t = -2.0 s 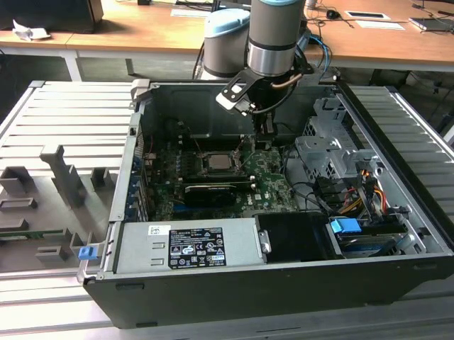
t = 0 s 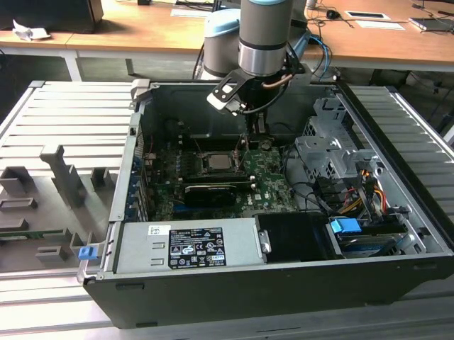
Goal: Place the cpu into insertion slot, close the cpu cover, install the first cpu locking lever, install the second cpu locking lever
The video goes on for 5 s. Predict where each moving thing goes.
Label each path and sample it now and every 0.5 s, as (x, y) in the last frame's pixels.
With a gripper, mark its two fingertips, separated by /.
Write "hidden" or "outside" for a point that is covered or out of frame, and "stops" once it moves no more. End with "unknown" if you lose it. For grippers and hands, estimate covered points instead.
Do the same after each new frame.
metal cpu socket cover: (241, 151) (241, 151) (240, 150) (240, 150) (240, 150) (239, 150) (238, 150) (237, 150) (234, 152) (228, 156) (223, 160)
gripper: (252, 150)/(252, 150) (251, 150)/(251, 150) (251, 150)/(251, 150) (250, 150)/(250, 150) (250, 150)/(250, 150) (249, 150)/(249, 150) (248, 150)/(248, 150) (246, 150)/(246, 150) (244, 151)/(244, 150) (241, 153)/(241, 152) (238, 154)/(238, 154)

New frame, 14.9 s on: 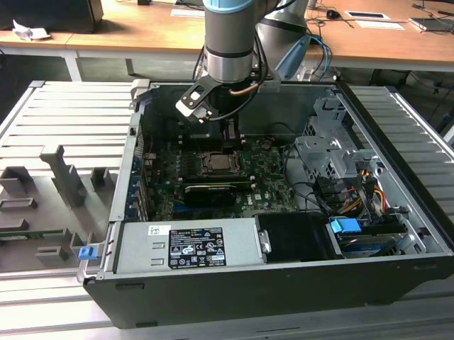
gripper: (227, 155)/(227, 155) (227, 155)/(227, 155) (227, 155)/(226, 155) (226, 155)/(226, 155) (224, 155)/(224, 155) (221, 155)/(221, 155) (220, 154)/(220, 154) (220, 152)/(220, 151) (220, 148)/(220, 147) (221, 140)/(221, 140) (221, 140)/(221, 140)

